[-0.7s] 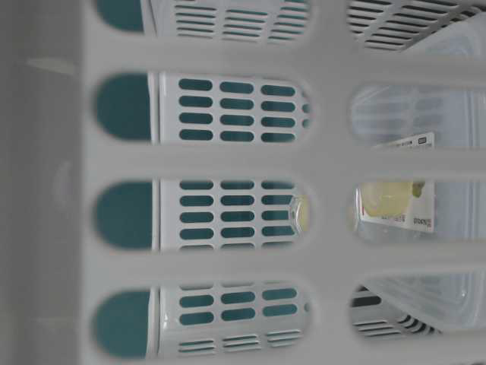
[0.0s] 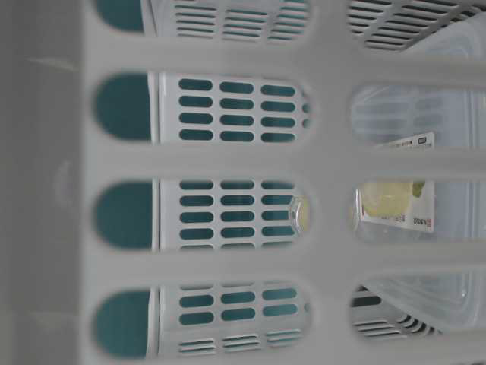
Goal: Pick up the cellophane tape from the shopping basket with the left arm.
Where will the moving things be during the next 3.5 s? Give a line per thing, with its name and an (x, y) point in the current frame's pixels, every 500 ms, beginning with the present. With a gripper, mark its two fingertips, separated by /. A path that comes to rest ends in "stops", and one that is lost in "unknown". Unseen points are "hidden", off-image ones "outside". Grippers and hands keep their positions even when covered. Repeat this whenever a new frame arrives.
yellowish cellophane tape roll: (386, 193) (386, 193) (386, 193) (386, 193) (387, 193) (378, 196) (87, 199) (85, 199)
black robot gripper: outside (200, 238)/(193, 227) (275, 218)/(261, 204) (386, 189)/(362, 172) (422, 186)/(400, 173) (409, 186)/(389, 175) (92, 176)/(85, 170) (88, 175)/(80, 169)

